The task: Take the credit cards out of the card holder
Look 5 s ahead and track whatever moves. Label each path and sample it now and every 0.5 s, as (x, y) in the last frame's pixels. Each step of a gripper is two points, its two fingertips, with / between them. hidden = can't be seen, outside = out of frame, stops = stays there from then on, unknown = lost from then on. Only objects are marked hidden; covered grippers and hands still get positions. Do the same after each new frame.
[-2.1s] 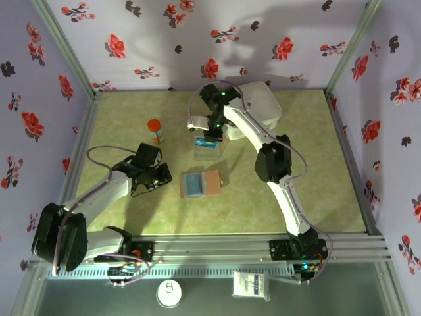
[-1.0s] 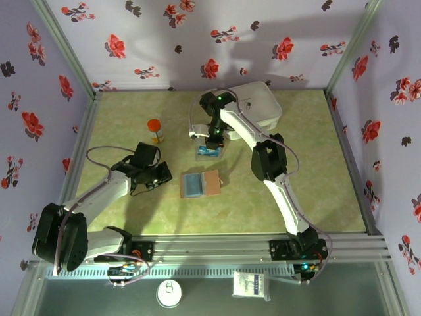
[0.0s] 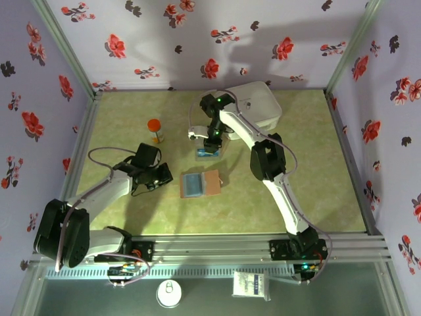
robot's left gripper: (171, 175)/(171, 174) (172, 174)/(173, 173) (175, 174)/(175, 174) (180, 173)/(180, 173) (185, 178)/(185, 178) (183, 182)/(183, 182) (182, 182)/(183, 182) (183, 182)/(183, 182) (183, 178)/(183, 178) (188, 177)/(193, 175) (193, 178)/(198, 175)
robot's right gripper: (205, 153)/(205, 150) (205, 147)/(205, 143) (207, 143)/(207, 143) (205, 144)/(206, 144) (203, 167)/(204, 167) (190, 176)/(194, 176) (191, 181)/(194, 182) (194, 183)/(198, 183) (198, 184)/(200, 184) stops

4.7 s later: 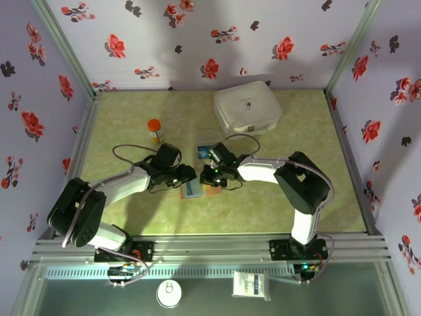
robot's left gripper: (191, 176)/(197, 173) (195, 177)/(199, 175) (191, 180)/(197, 177) (198, 177)/(200, 176) (211, 174)/(213, 173) (218, 173)/(223, 171) (206, 170)/(210, 168) (189, 177)/(192, 176) (192, 181)/(192, 181) stops
robot's right gripper: (200, 182)/(201, 182) (201, 182)/(202, 183) (202, 184)/(203, 184) (203, 182)/(205, 182) (217, 172)/(219, 172) (224, 174)/(227, 175) (213, 173)/(217, 174) (198, 178)/(202, 179) (196, 180)/(200, 181) (197, 184)/(201, 184) (198, 183)/(203, 184)

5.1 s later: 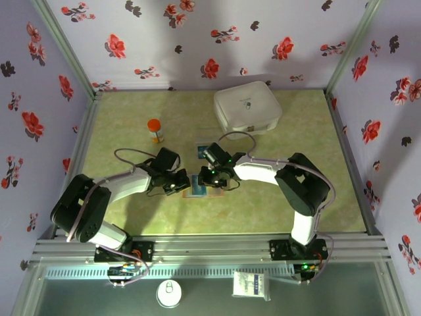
blue credit card: (199, 185) (200, 185) (201, 185) (201, 185) (201, 185) (204, 183) (209, 180) (214, 174) (219, 165) (217, 157) (211, 148)
robot's left gripper: (191, 182)/(191, 182) (192, 179)/(193, 179) (196, 180)/(196, 180) (197, 180)/(197, 180) (197, 180)/(197, 180) (196, 180)/(196, 180) (195, 180)/(196, 180) (193, 176)/(193, 176) (185, 181)/(185, 181) (182, 184)/(182, 184) (182, 185)/(182, 185)
robot's right gripper: (199, 183)/(203, 184) (202, 181)/(207, 182) (204, 182)/(209, 184) (203, 183)/(207, 184) (203, 183)/(204, 184) (207, 179)/(208, 180) (212, 178)/(212, 178) (212, 167)/(213, 167) (216, 164)/(217, 164) (215, 149)/(215, 148) (208, 143)/(208, 142)

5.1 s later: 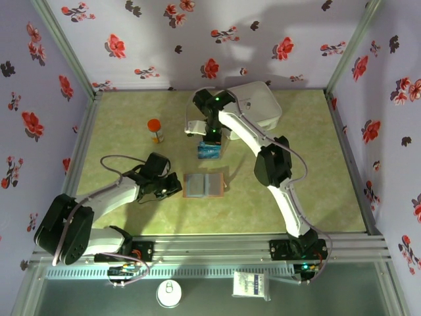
robot's left gripper: (182, 185)/(182, 185) (181, 187)/(182, 187) (183, 184)/(183, 184) (185, 178)/(185, 177) (188, 175)/(190, 174) (188, 182)/(191, 179) (188, 184)/(193, 181) (185, 182)/(189, 180) (186, 184)/(186, 184) stops
robot's right gripper: (208, 143)/(208, 143) (206, 146)/(206, 143) (208, 144)/(208, 141) (210, 142)/(212, 140) (212, 159)/(214, 159) (206, 169)/(210, 170) (203, 175)/(208, 176) (199, 179)/(204, 180) (196, 180)/(200, 181) (194, 184)/(199, 185) (196, 185)/(201, 185)

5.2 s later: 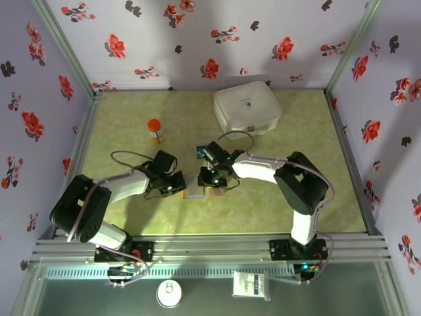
robot's left gripper: (186, 184)/(186, 184) (186, 184)/(186, 184) (185, 184)/(185, 184) (185, 184)/(185, 184) (182, 184)/(182, 184) (185, 179)/(190, 176) (194, 180)/(197, 179) (199, 175)/(201, 174) (209, 176)/(212, 175) (215, 176)/(221, 173) (211, 177)/(221, 173)
robot's right gripper: (198, 185)/(203, 186) (195, 182)/(199, 183) (195, 183)/(198, 184) (199, 184)/(202, 185) (200, 185)/(203, 186) (200, 185)/(204, 186) (200, 185)/(204, 186) (202, 180)/(206, 181) (216, 176)/(219, 177) (219, 176)/(224, 177) (220, 176)/(225, 177)

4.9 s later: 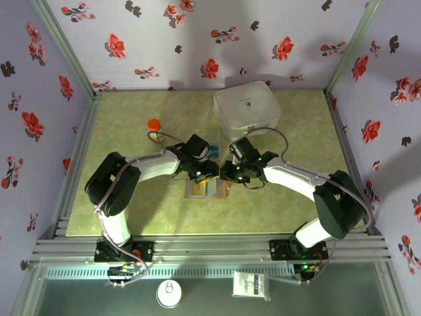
robot's left gripper: (212, 176)/(221, 173) (211, 177)/(223, 173) (211, 178)/(223, 173) (203, 177)/(214, 173) (192, 182)/(195, 181) (189, 183)/(189, 183) stops
robot's right gripper: (220, 176)/(225, 177) (222, 176)/(227, 177) (223, 175)/(228, 176) (217, 174)/(222, 175) (203, 177)/(208, 178) (198, 181)/(202, 182) (193, 184)/(197, 185) (193, 184)/(197, 185) (194, 186)/(198, 187) (196, 187)/(200, 187) (194, 183)/(198, 184)

